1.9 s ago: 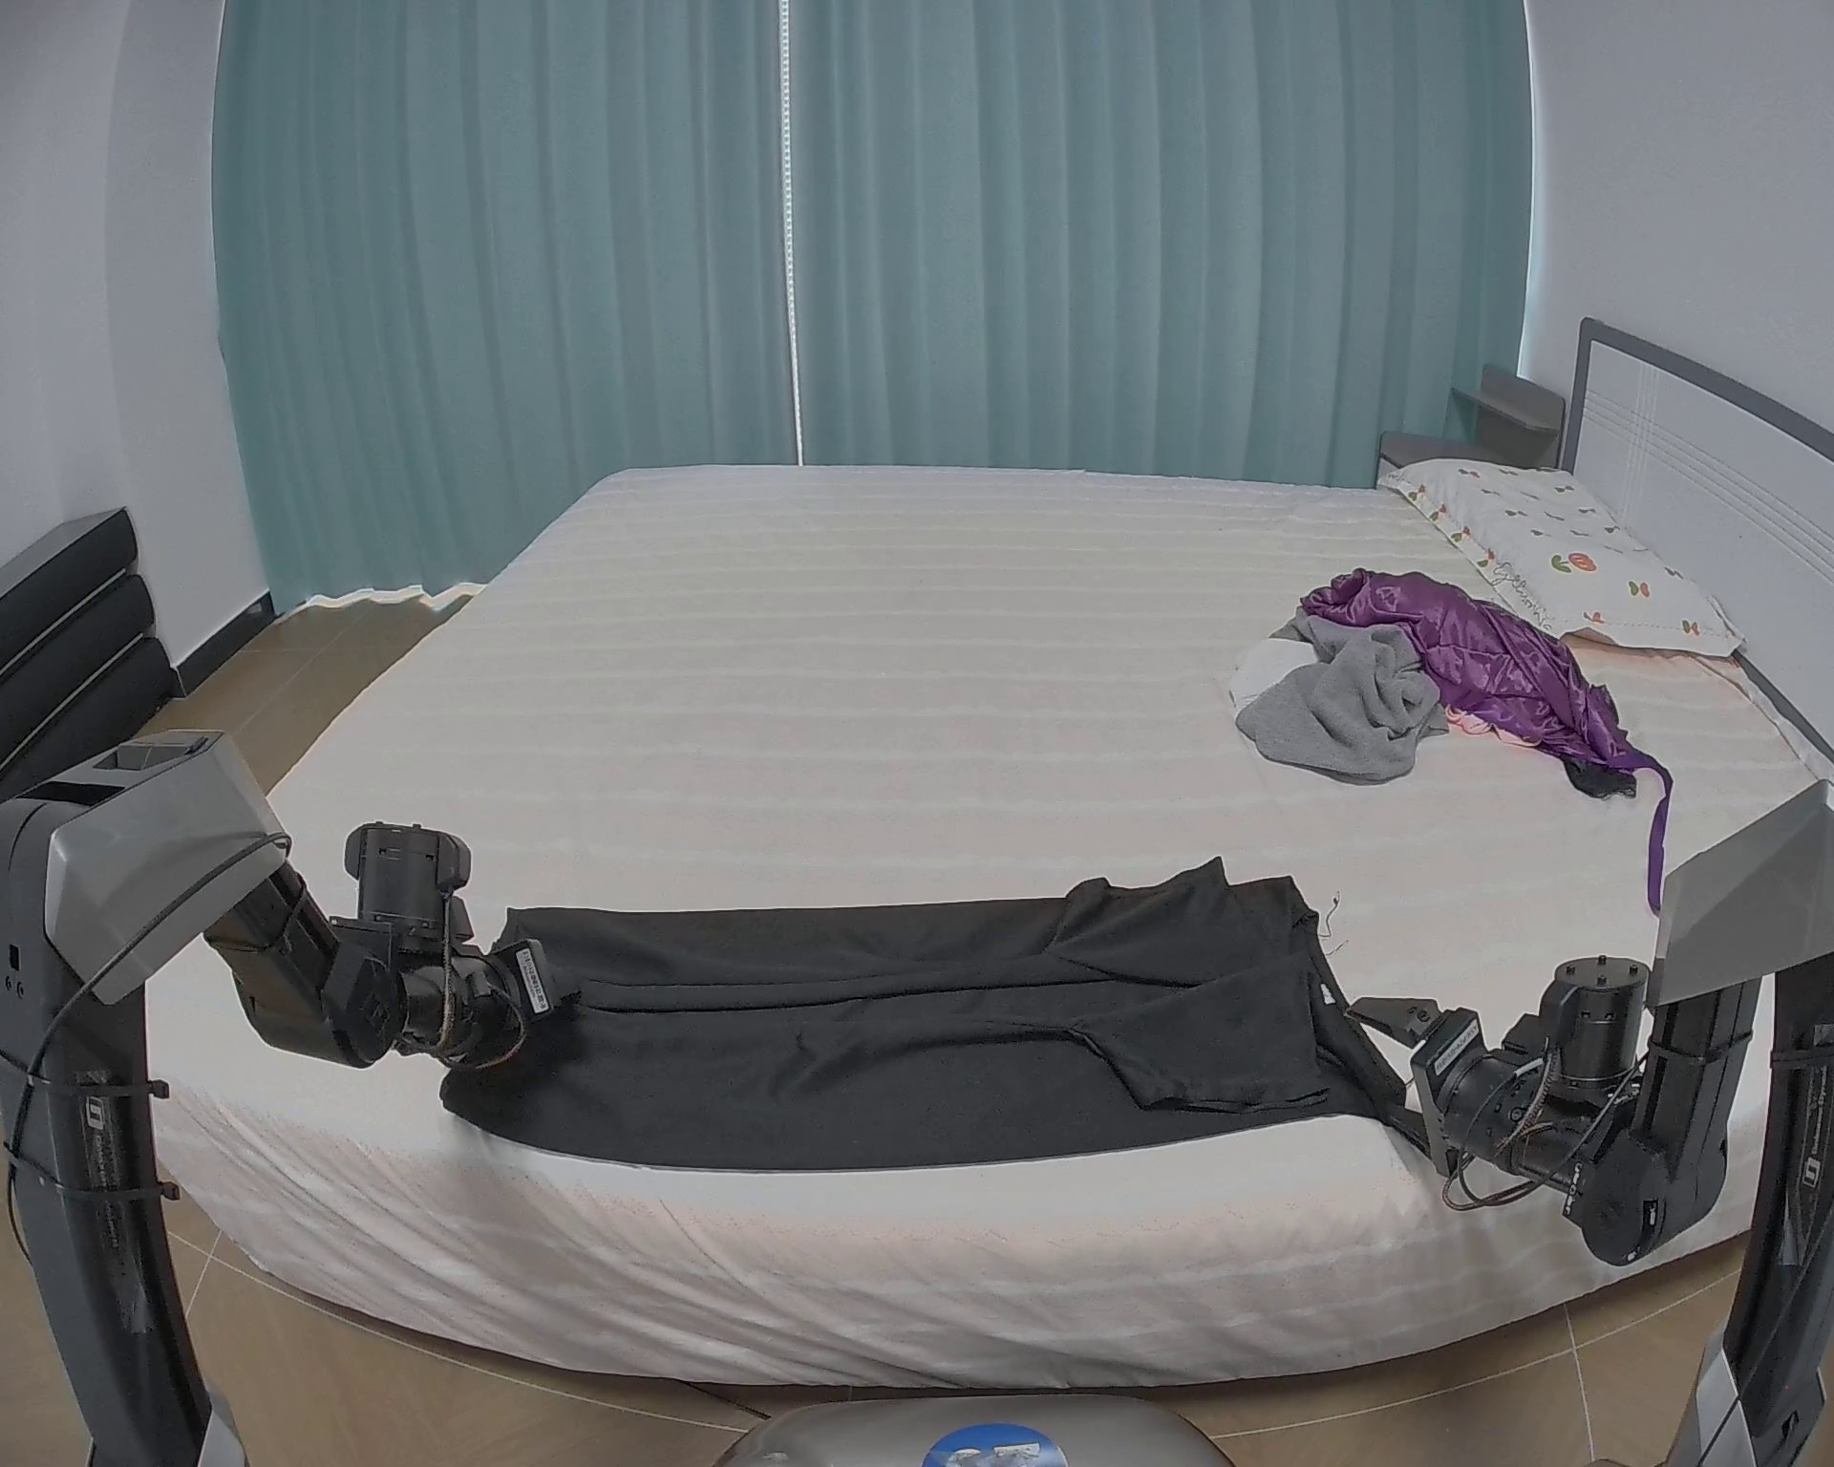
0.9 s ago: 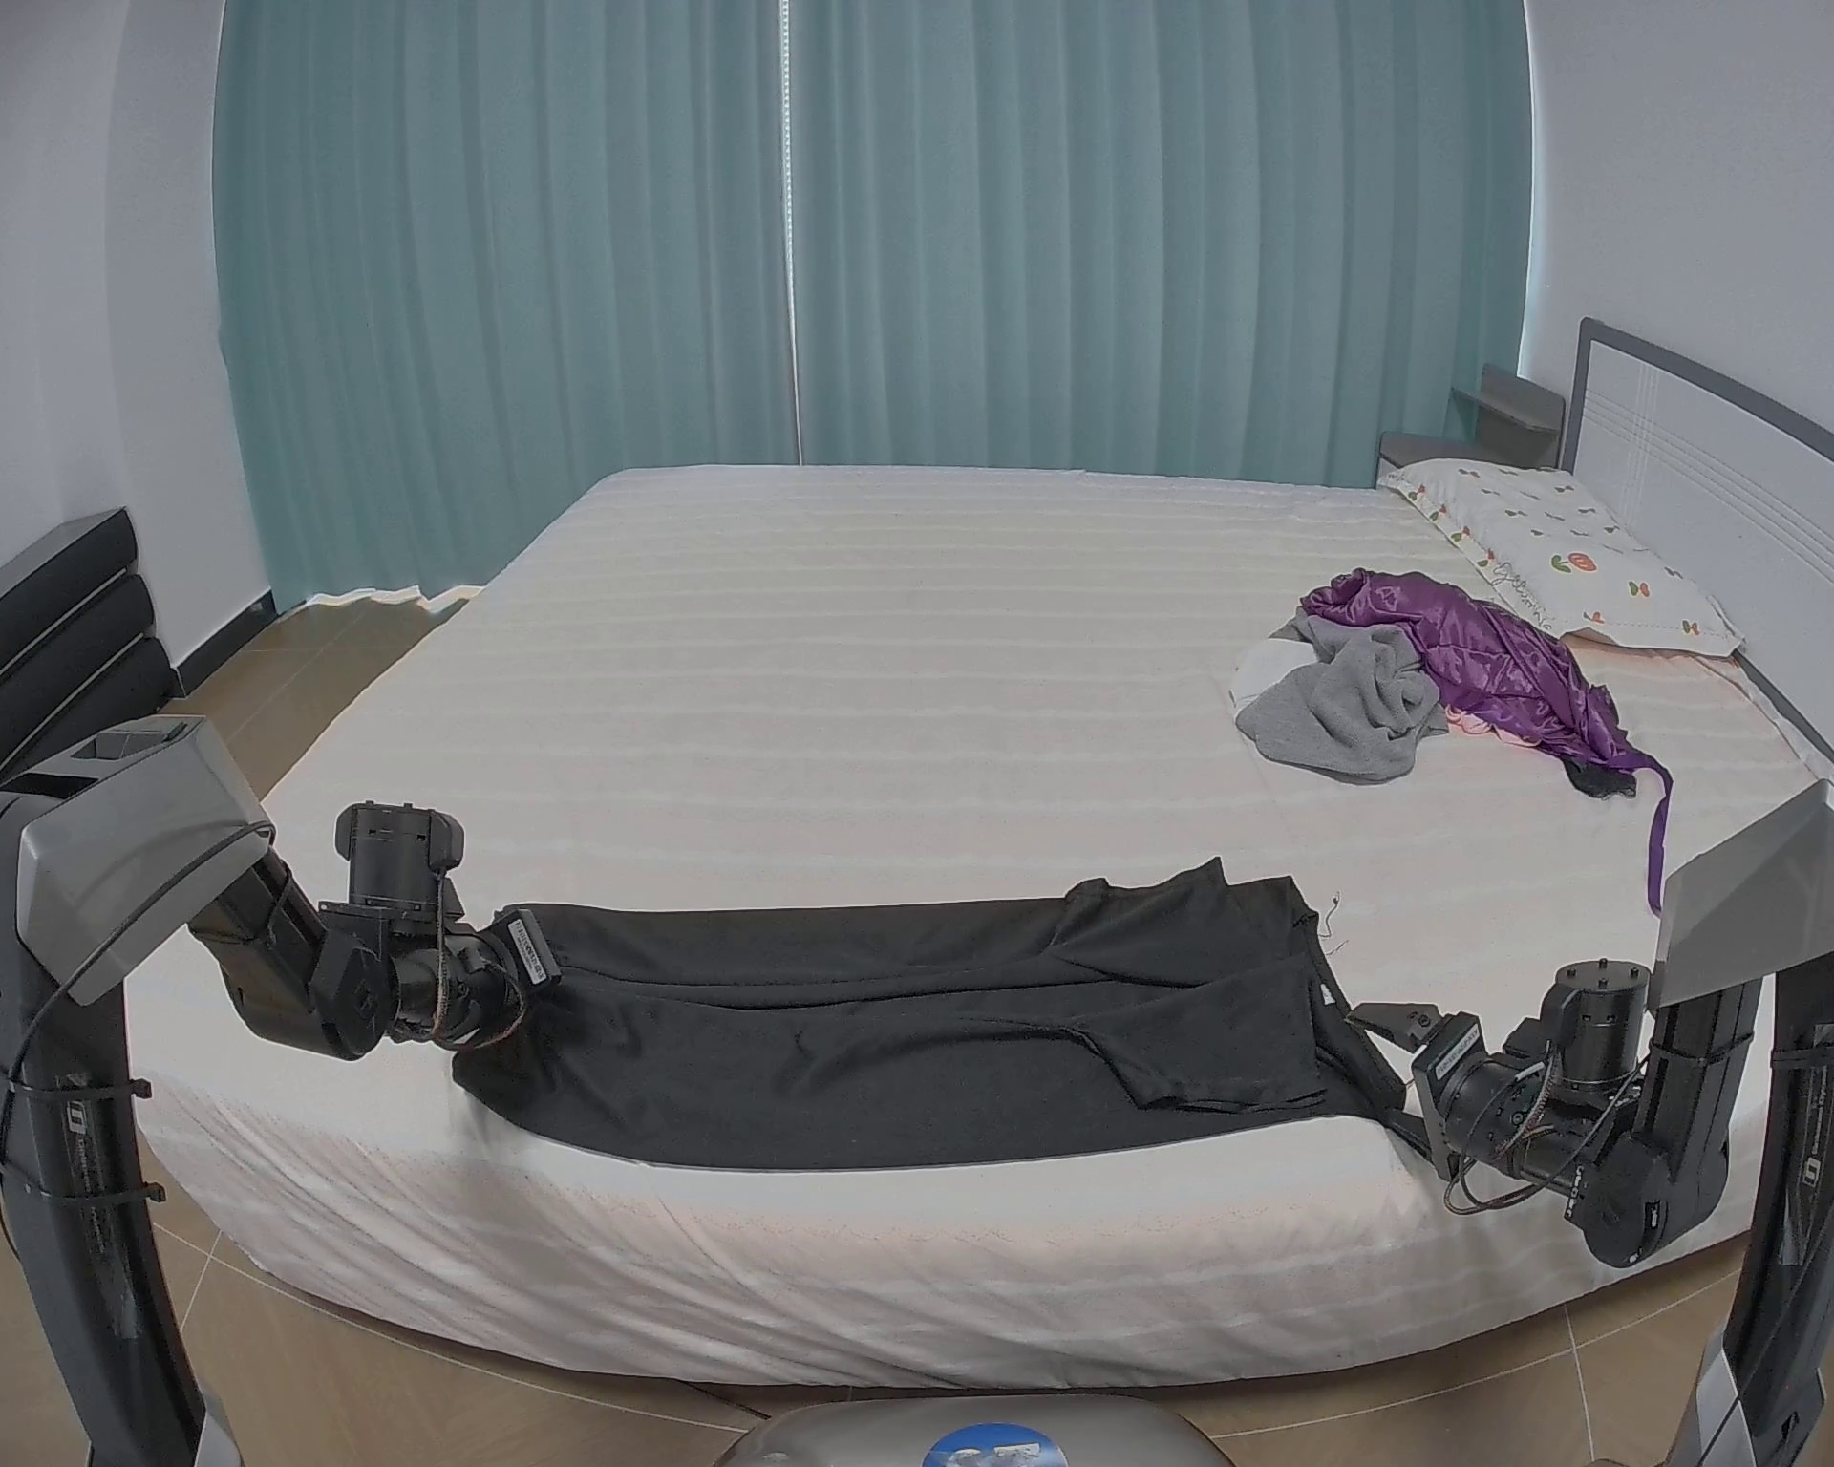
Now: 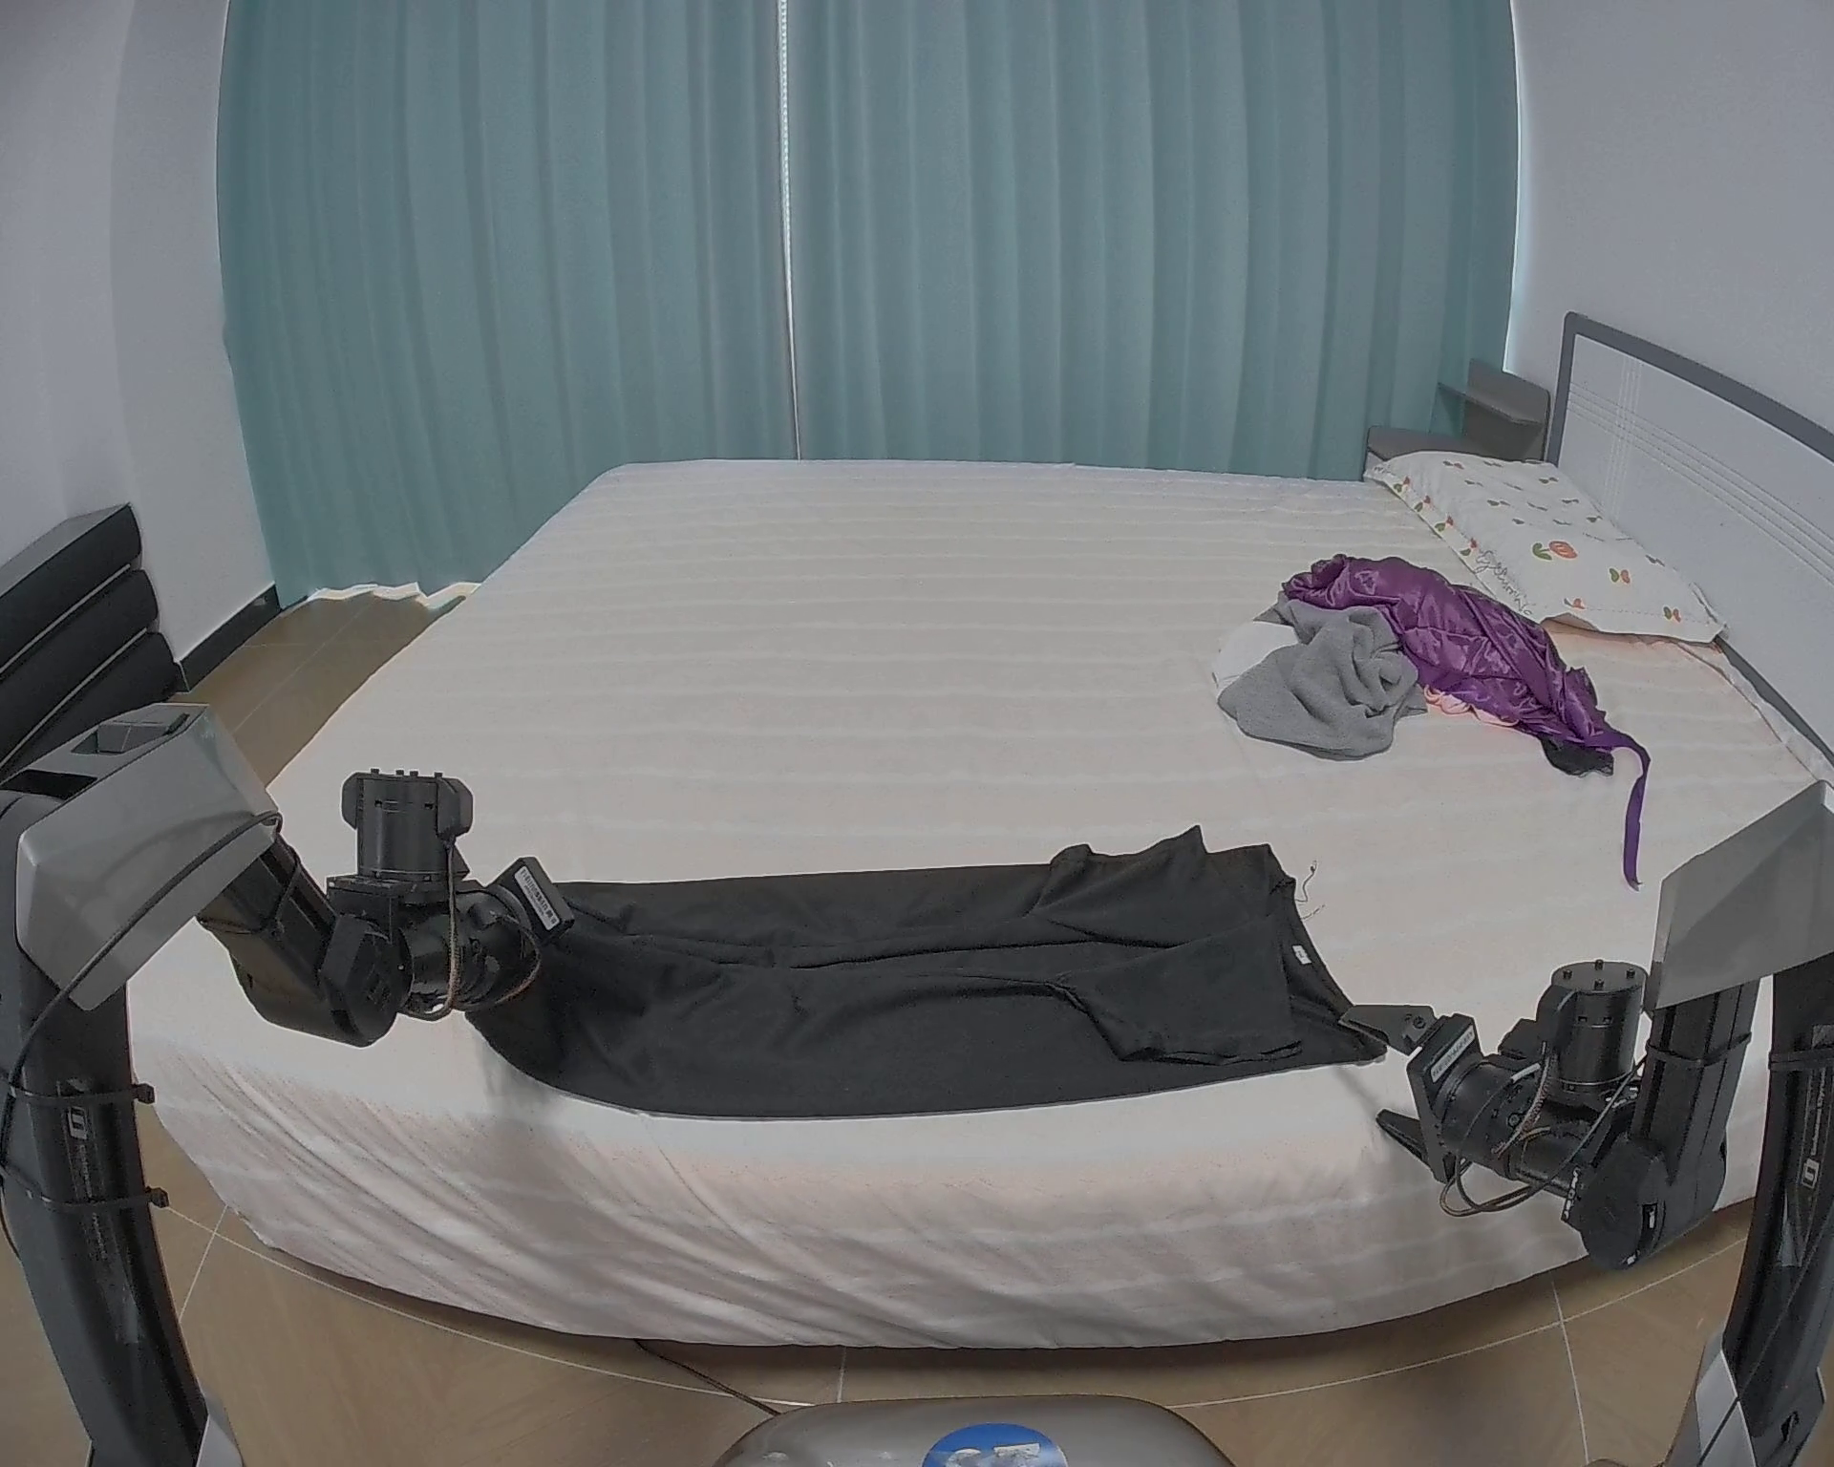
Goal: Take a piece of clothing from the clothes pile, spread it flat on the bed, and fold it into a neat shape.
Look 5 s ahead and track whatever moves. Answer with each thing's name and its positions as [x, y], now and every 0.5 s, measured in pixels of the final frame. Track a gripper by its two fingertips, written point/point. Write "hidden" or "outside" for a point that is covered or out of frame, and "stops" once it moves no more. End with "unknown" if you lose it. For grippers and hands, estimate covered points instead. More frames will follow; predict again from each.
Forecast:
black trousers: [926, 983] [874, 980] [811, 978] [758, 983] [733, 992] [732, 993] [734, 994] [801, 998] [888, 1008] [903, 1041] [918, 1048]
robot's left gripper: [554, 920]/[561, 915] [578, 881]/[585, 875] [653, 848]/[661, 842] [753, 854]/[763, 848] [791, 893]/[845, 866] [770, 881]/[887, 808] [677, 932]/[762, 827] [633, 992]/[692, 876] [614, 1010]/[662, 888] [613, 1010]/[659, 887] [600, 1013]/[644, 890]
robot's right gripper: [1355, 1019]/[1387, 1117] [1357, 1014]/[1388, 1114] [1357, 1017]/[1387, 1116] [1356, 1019]/[1387, 1118] [1355, 1022]/[1387, 1121] [1353, 1024]/[1385, 1122] [1352, 1025]/[1385, 1123] [1353, 1024]/[1385, 1123] [1353, 1025]/[1386, 1123] [1362, 1015]/[1393, 1115] [1287, 1005]/[1340, 1088]

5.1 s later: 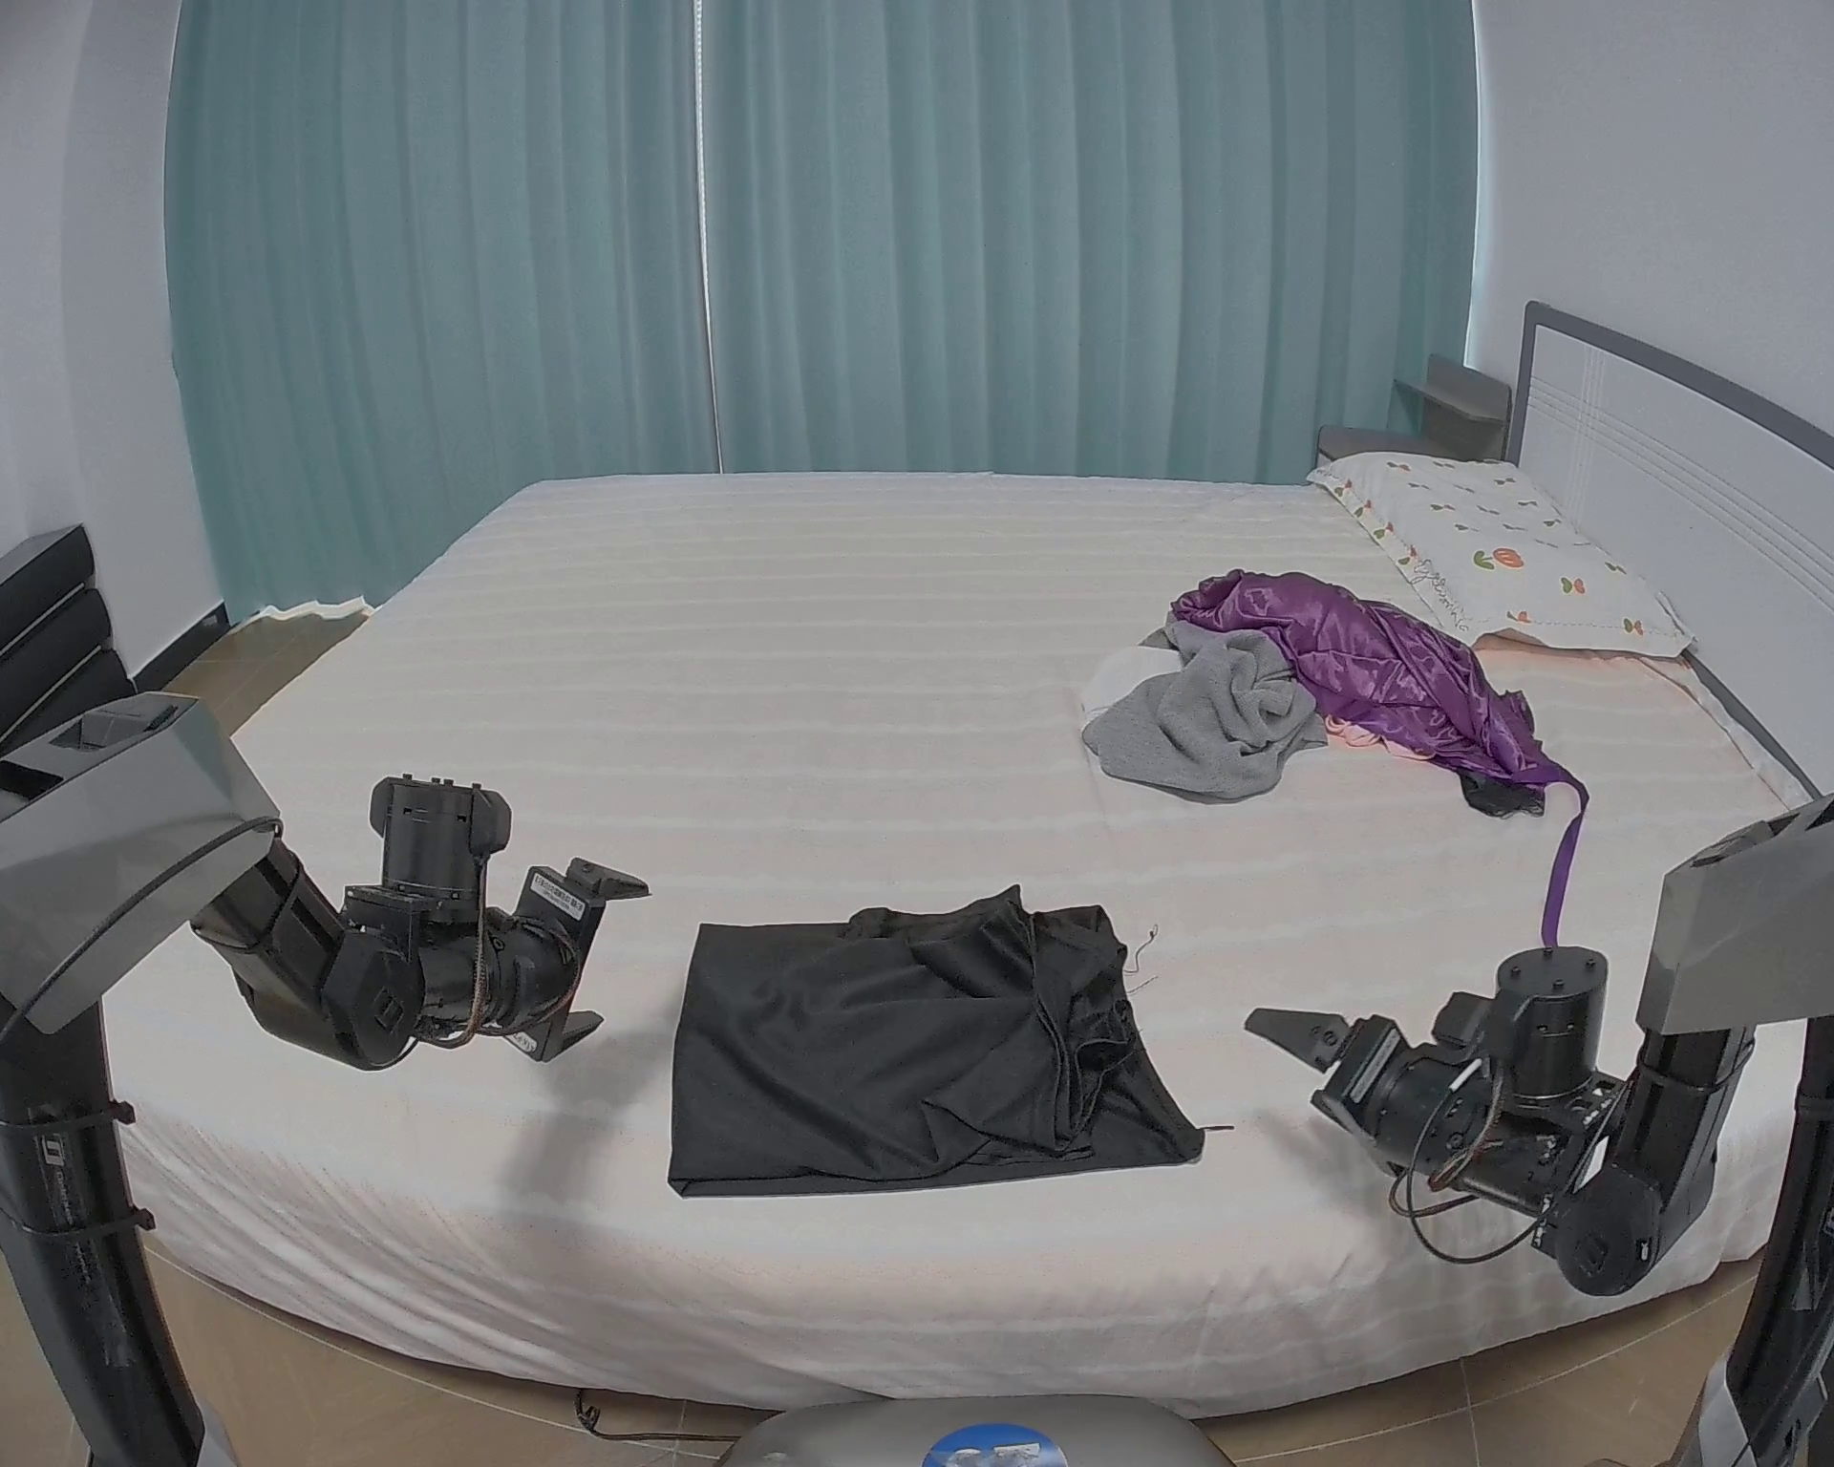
robot's right gripper: [1258, 1018]/[1320, 1095] [1095, 1093]/[1198, 1112] [1026, 1121]/[1133, 1121] [1113, 1130]/[1119, 1129] [1181, 1121]/[1186, 1120] [1200, 1126]/[1253, 1125] [1160, 1020]/[1259, 1037] [1099, 920]/[1197, 962] [1037, 871]/[1135, 916] [1022, 877]/[1117, 917] [1086, 893]/[1095, 896]

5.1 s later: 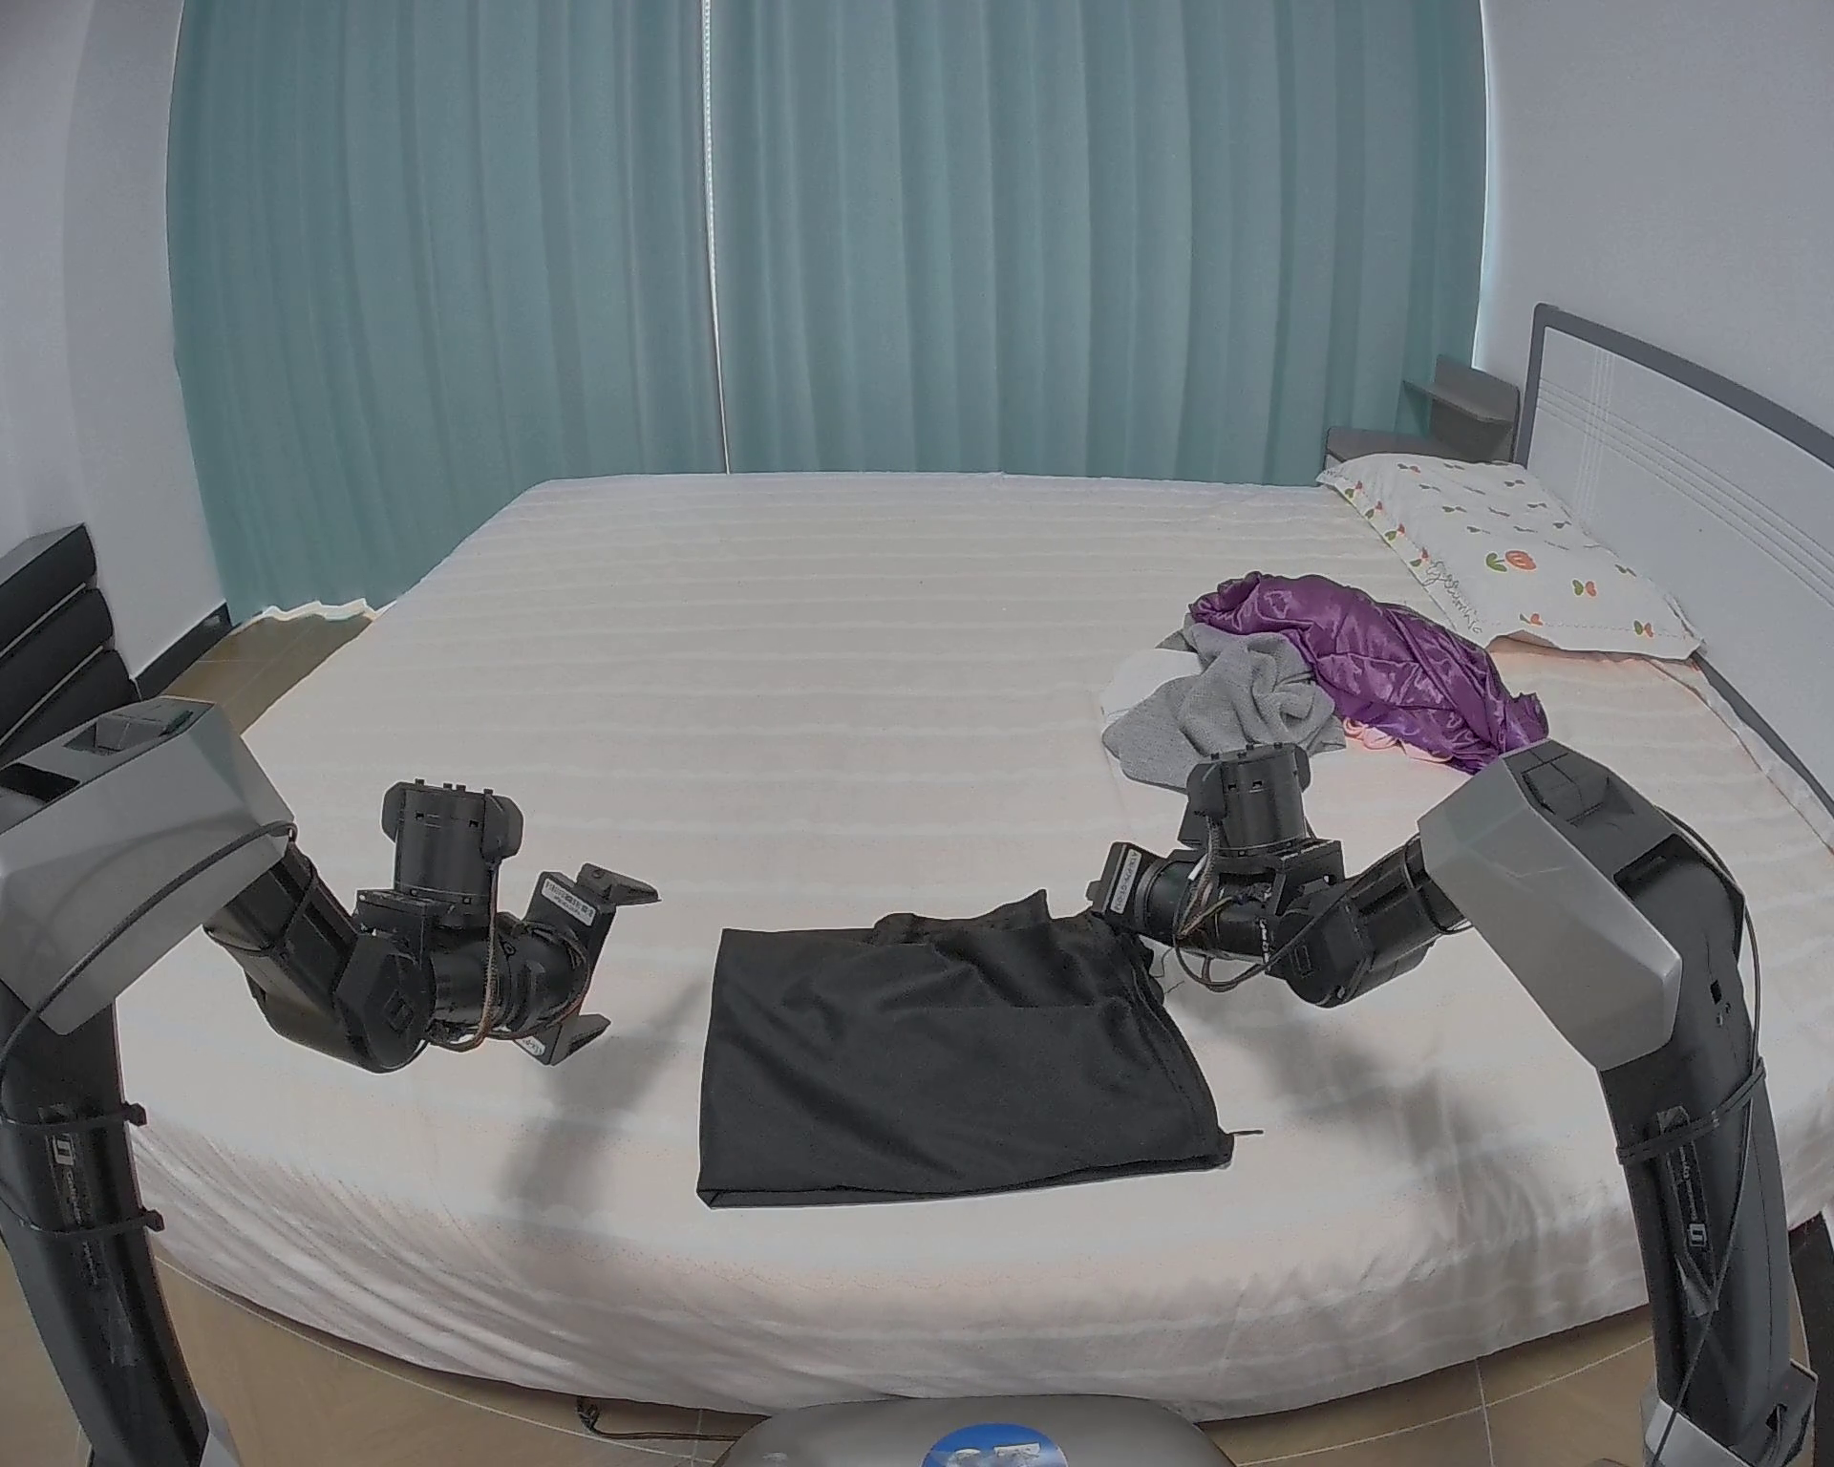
robot's left gripper: [605, 1015]/[651, 894] [605, 1013]/[651, 893] [605, 1014]/[651, 894] [605, 1012]/[651, 892] [610, 984]/[656, 865] [686, 959]/[756, 860] [696, 962]/[772, 873] [730, 930]/[734, 925] [712, 926]/[716, 921] [685, 961]/[744, 890] [640, 1010]/[708, 910]
robot's right gripper: [1099, 891]/[1104, 894] [1116, 878]/[1128, 883] [1044, 872]/[1131, 911] [1092, 910]/[1097, 912] [1135, 879]/[1140, 881] [1156, 887]/[1161, 889] [1159, 887]/[1163, 889] [1154, 890]/[1159, 892] [1153, 874]/[1158, 877] [1119, 864]/[1192, 904] [1140, 947]/[1223, 1002]

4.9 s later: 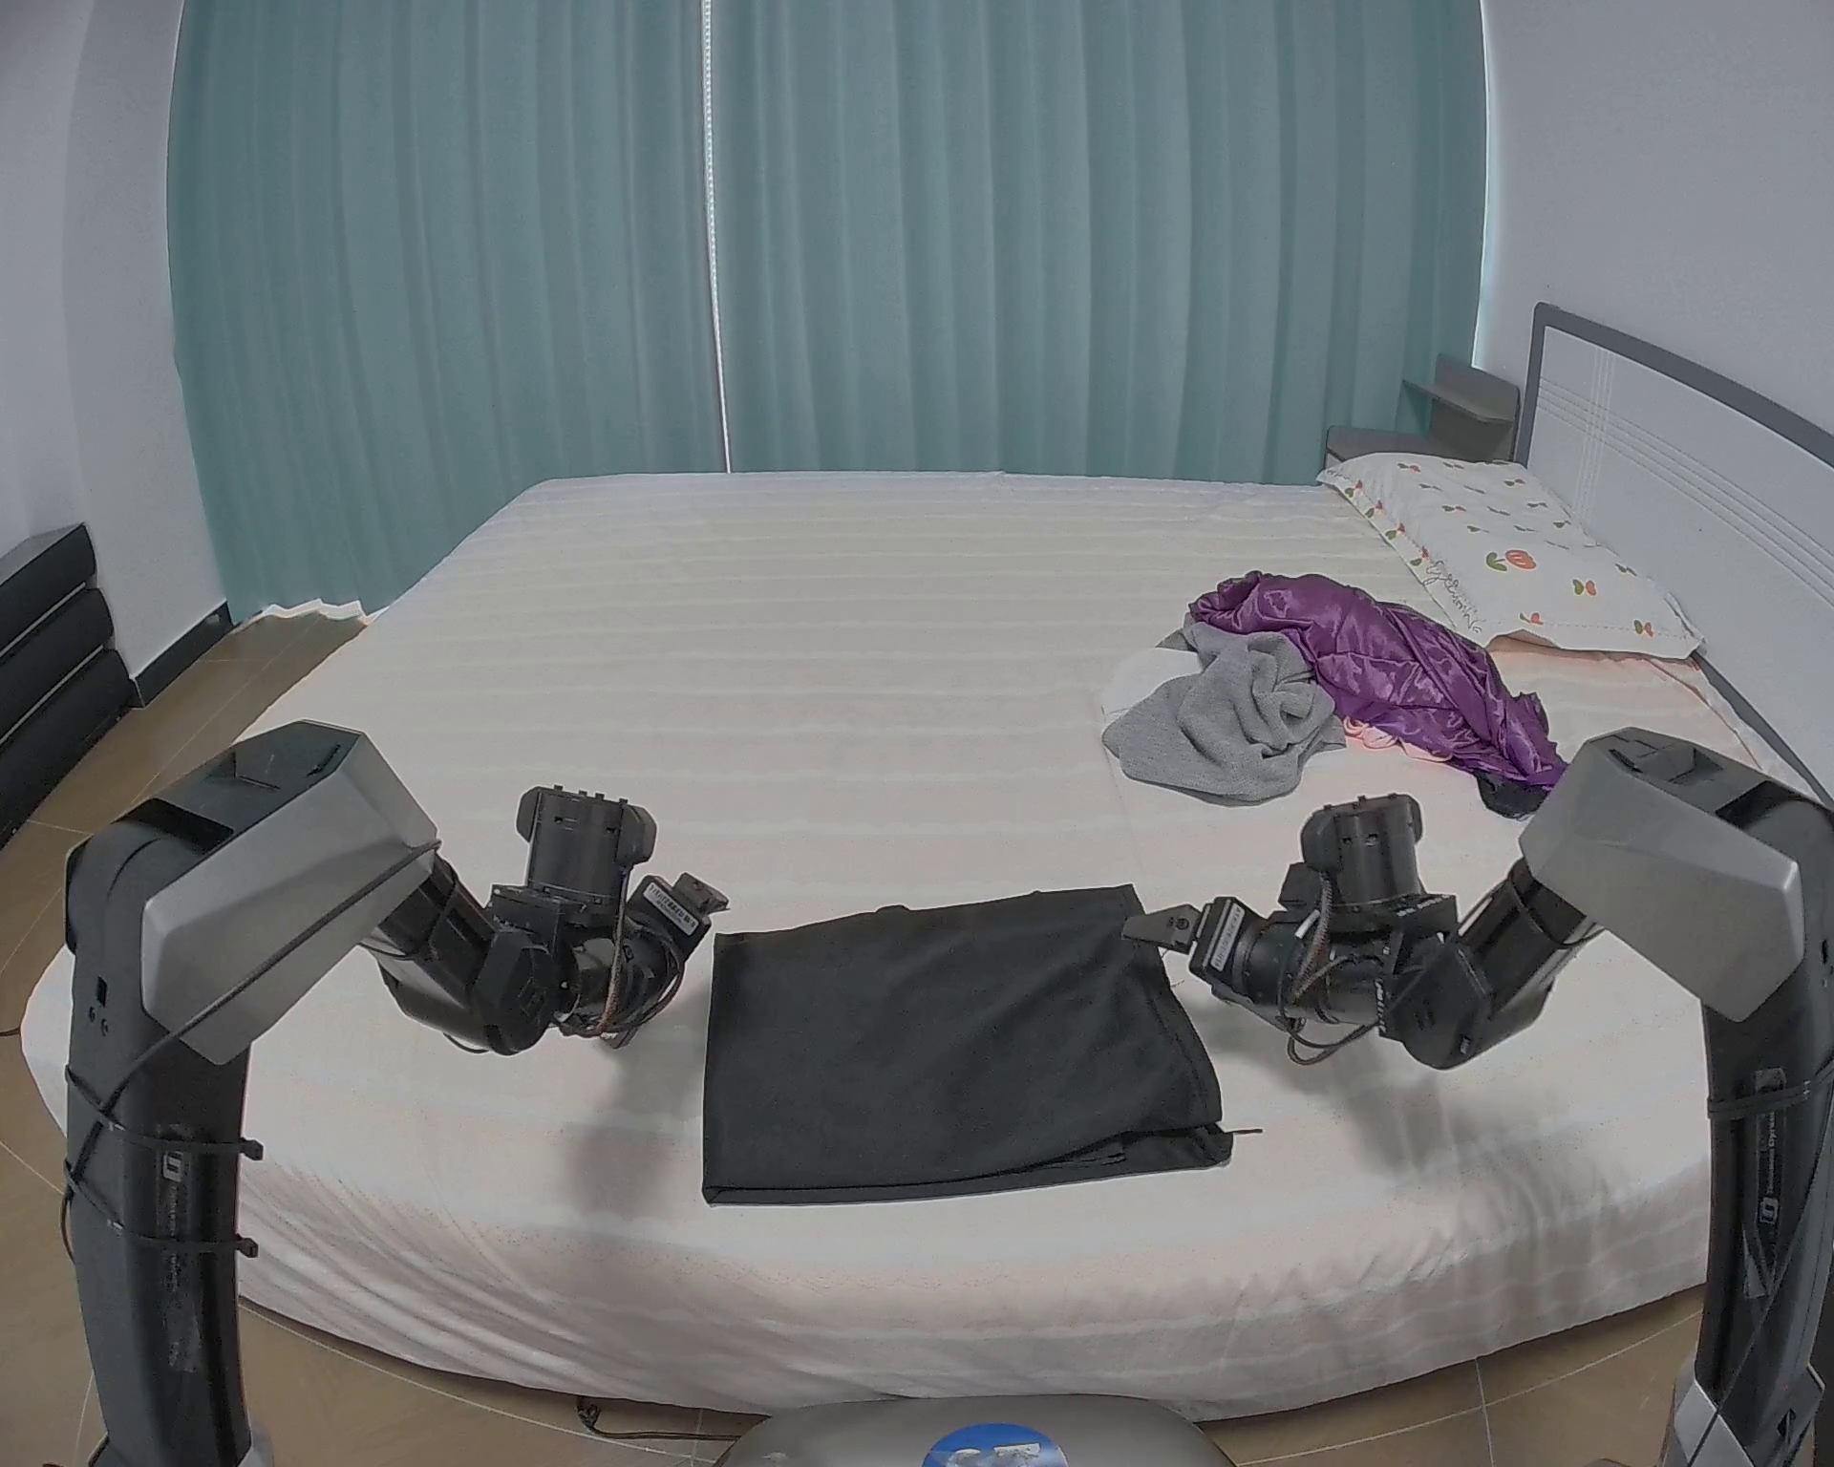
robot's left gripper: [645, 999]/[715, 902] [589, 1078]/[639, 960] [569, 1066]/[615, 945] [563, 1065]/[608, 944] [564, 1069]/[609, 947] stops
robot's right gripper: [1133, 929]/[1219, 984] [1168, 1024]/[1232, 1058] [1200, 1081]/[1210, 1085] [1225, 1107]/[1229, 1108] [1189, 1065]/[1256, 1092] [1129, 880]/[1208, 923] [1079, 868]/[1163, 911] [1132, 881]/[1137, 883] [1130, 870]/[1166, 893] [1158, 886]/[1232, 951] [1253, 944]/[1300, 1031]

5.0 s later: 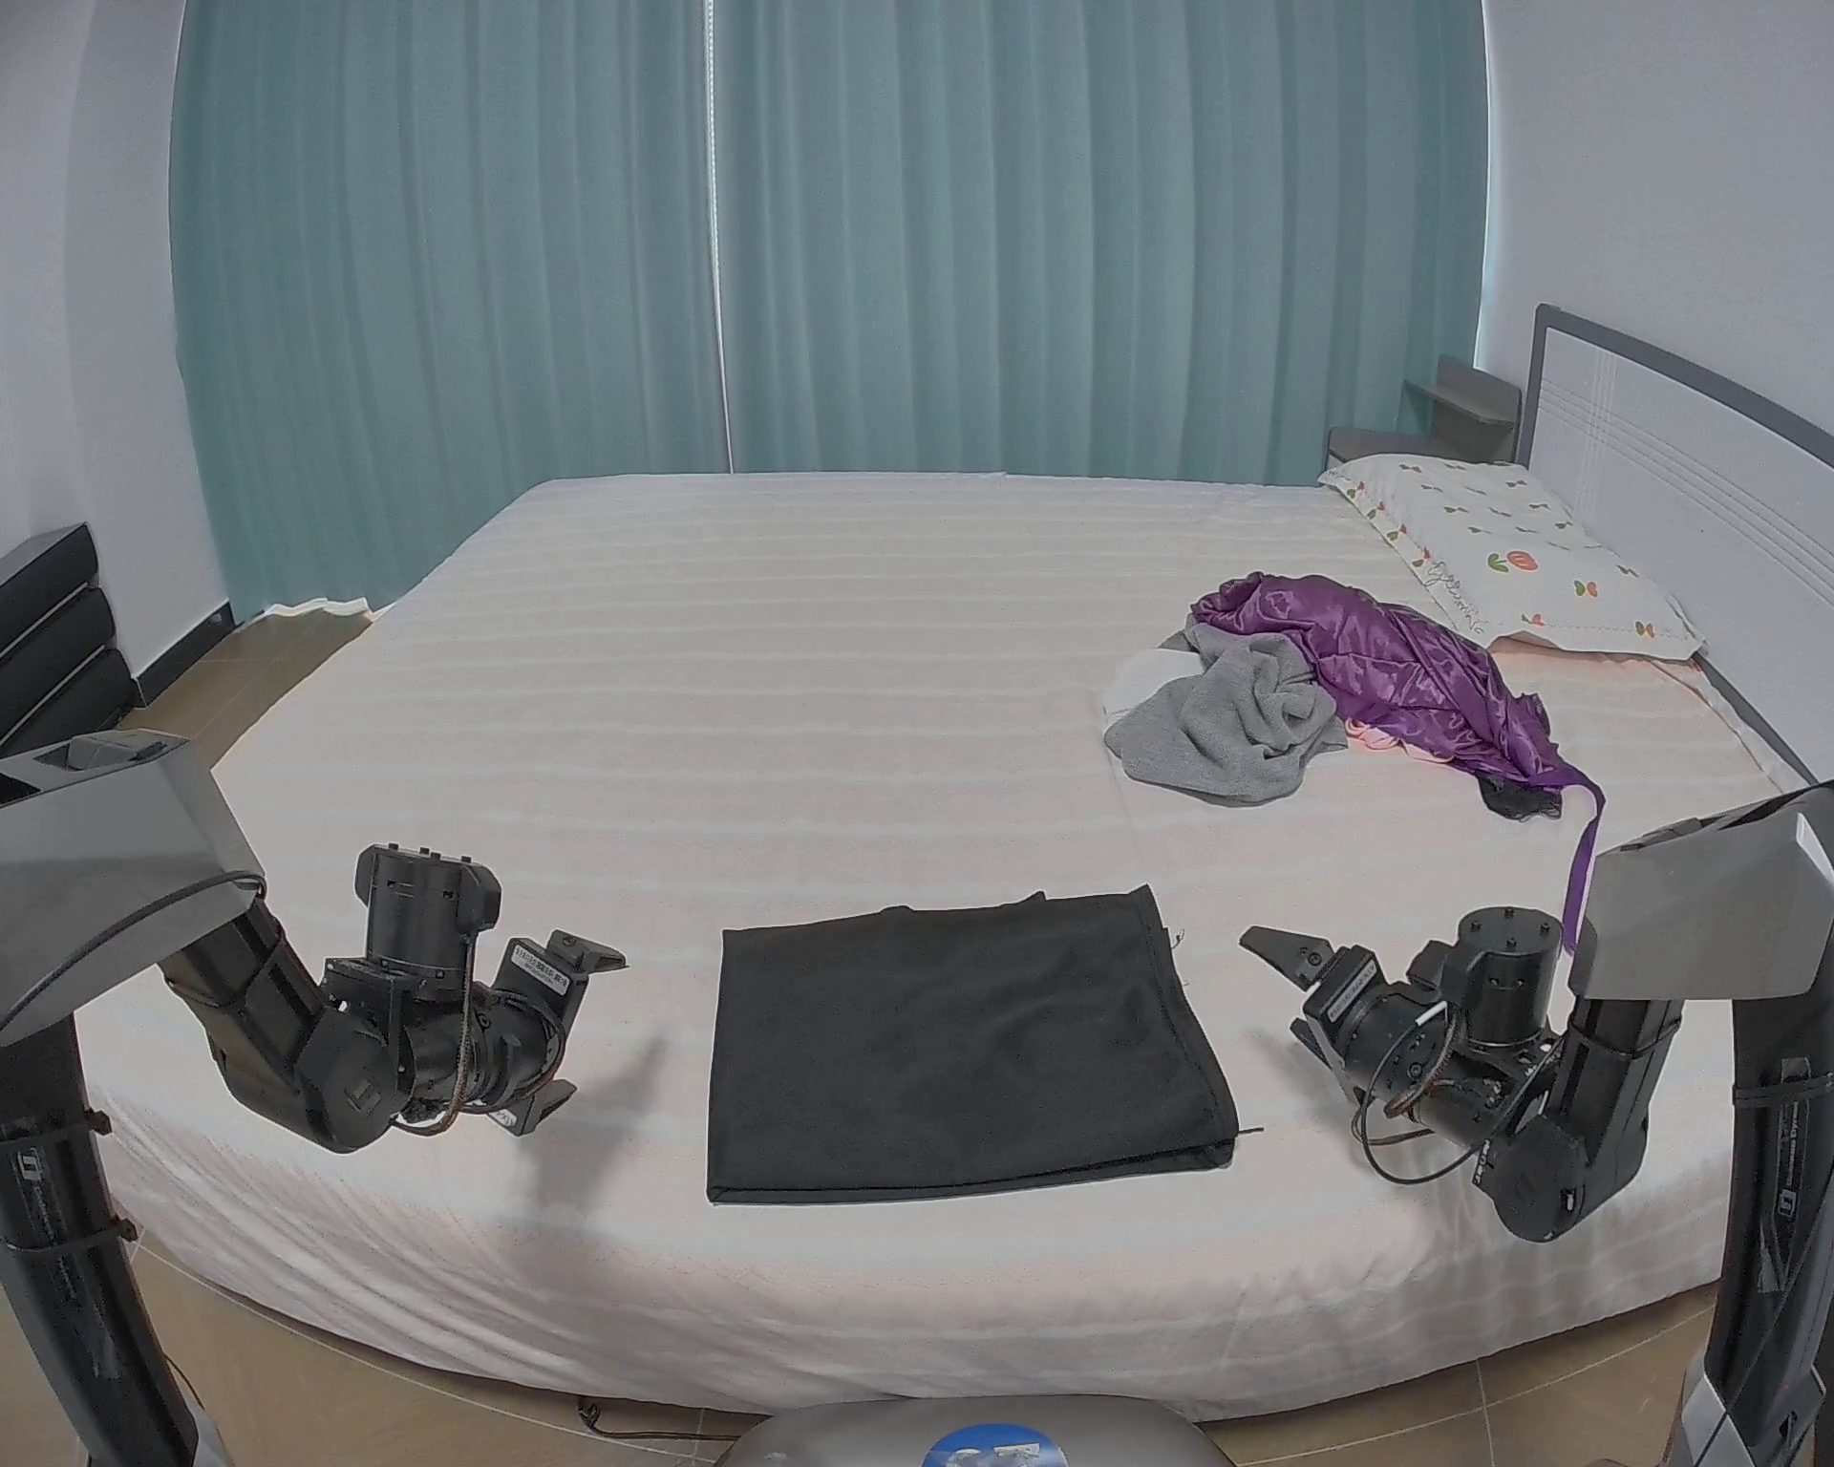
black trousers: [966, 1049] [894, 1051] [874, 1055] [867, 1060] [863, 1063] [863, 1063] [863, 1063] [864, 1063] [860, 1061] stops
robot's left gripper: [570, 1080]/[616, 959] [585, 1084]/[636, 963] [599, 1043]/[670, 943] [613, 1067]/[687, 976] [603, 1062]/[681, 977] [639, 1036]/[655, 1020] [643, 1028]/[648, 1022] [638, 1020]/[642, 1015] [629, 1013]/[634, 1008] [613, 1003]/[617, 997] [609, 999]/[614, 993]
robot's right gripper: [1251, 939]/[1298, 1024] [1264, 977]/[1309, 1066] [1258, 993]/[1302, 1081] stops

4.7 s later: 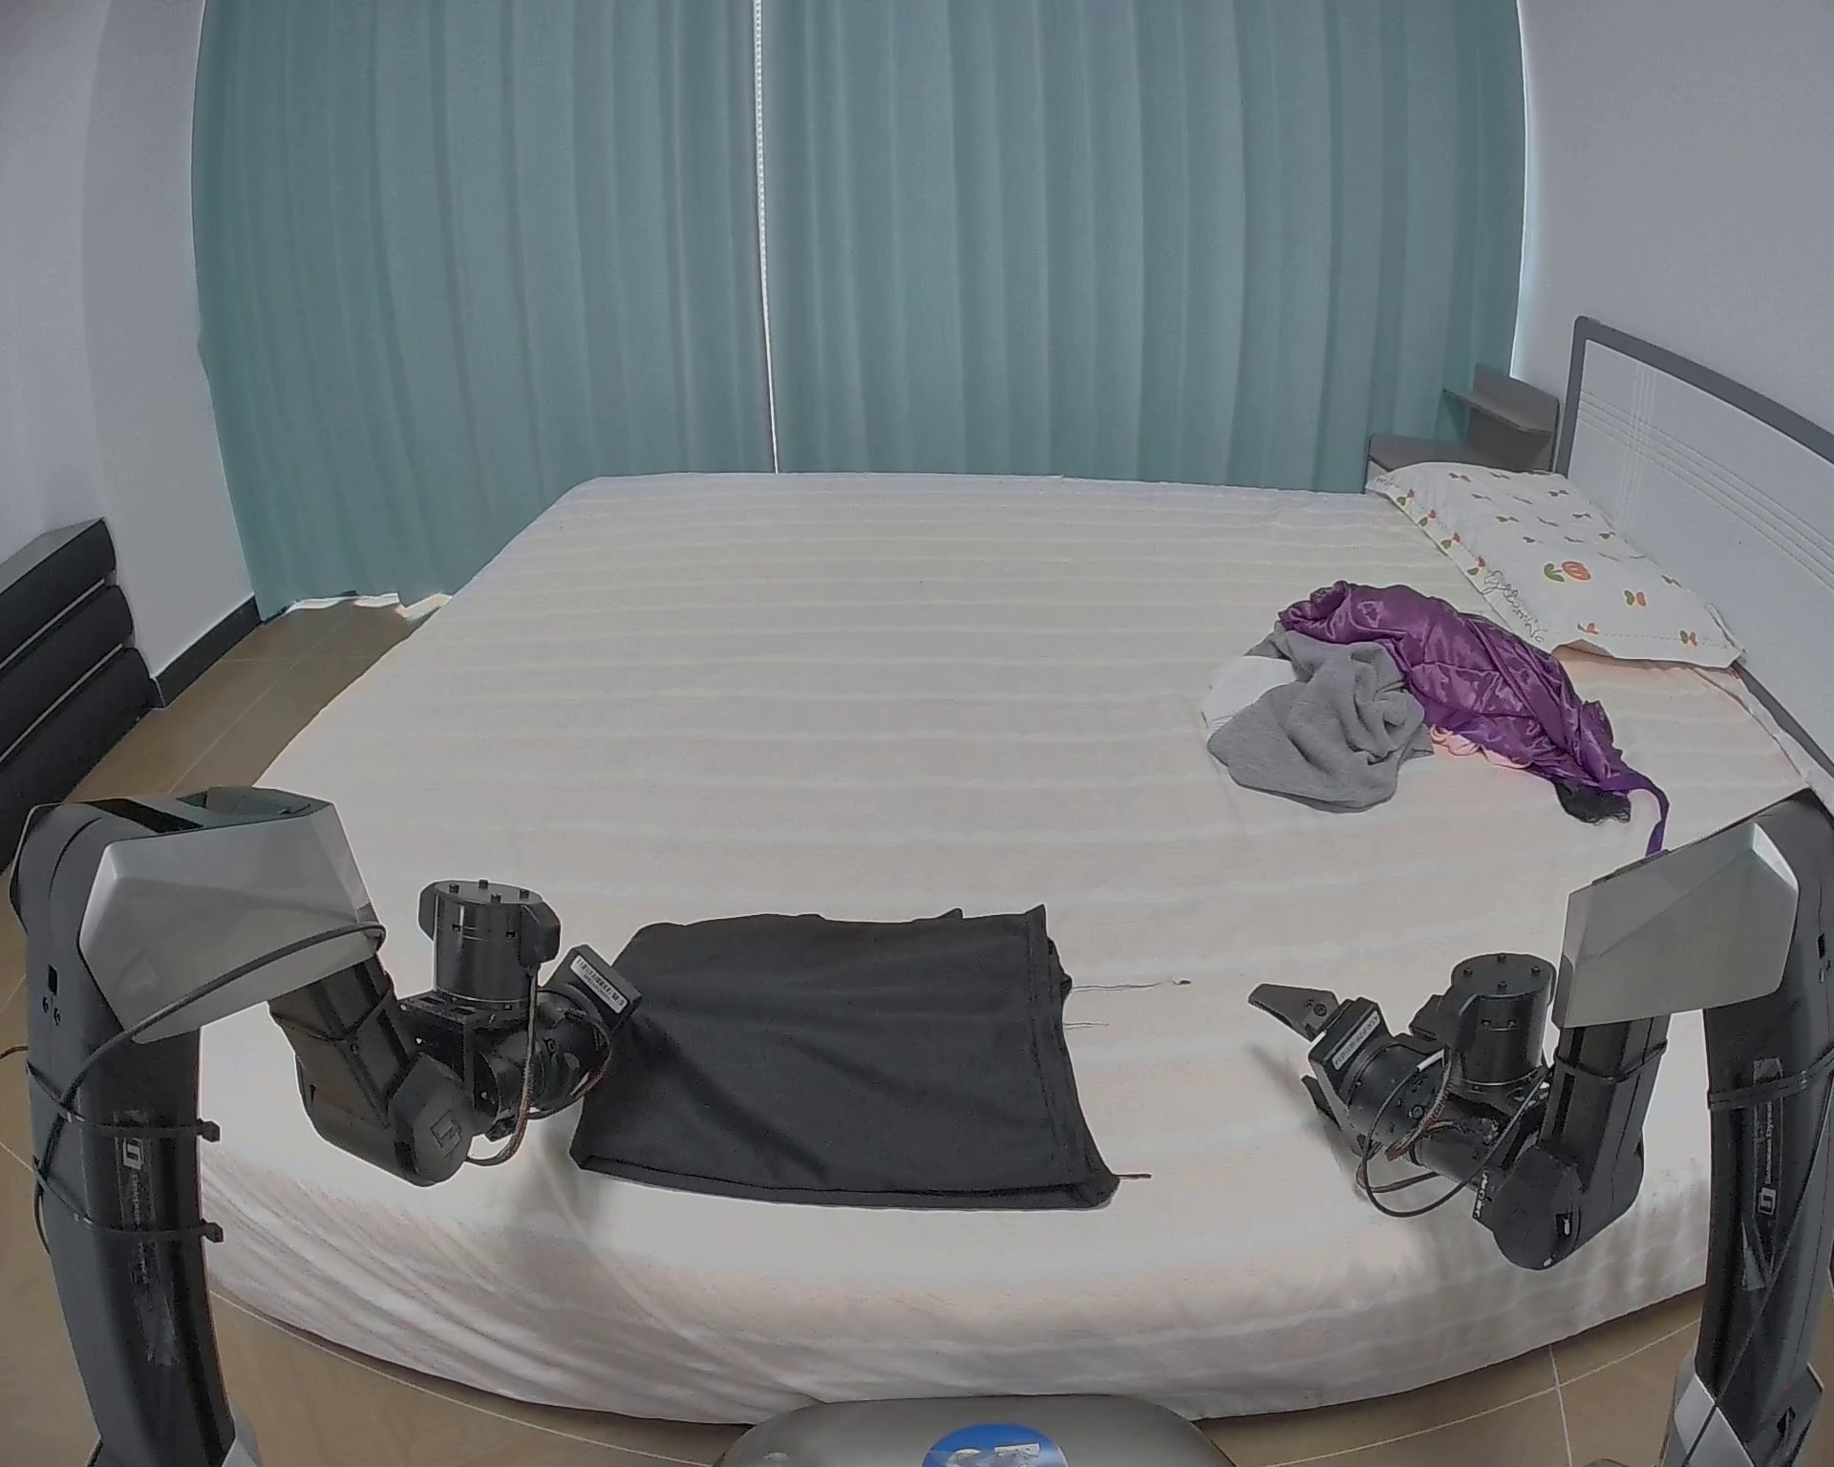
robot's left gripper: [610, 1002]/[614, 996] [610, 997]/[614, 991] [617, 1012]/[629, 997] [586, 1046]/[650, 947] [563, 1025]/[614, 915] [490, 907]/[531, 778] [292, 718]/[331, 566] [84, 723]/[116, 579] outside outside outside
robot's right gripper: [1256, 999]/[1301, 1086] [1253, 997]/[1298, 1084] [1198, 1015]/[1248, 1100] [1194, 1023]/[1246, 1108] [1209, 1011]/[1258, 1098] [1321, 892]/[1373, 977] [1552, 758]/[1608, 808] [1697, 992]/[1751, 974] [1784, 1130]/outside outside outside

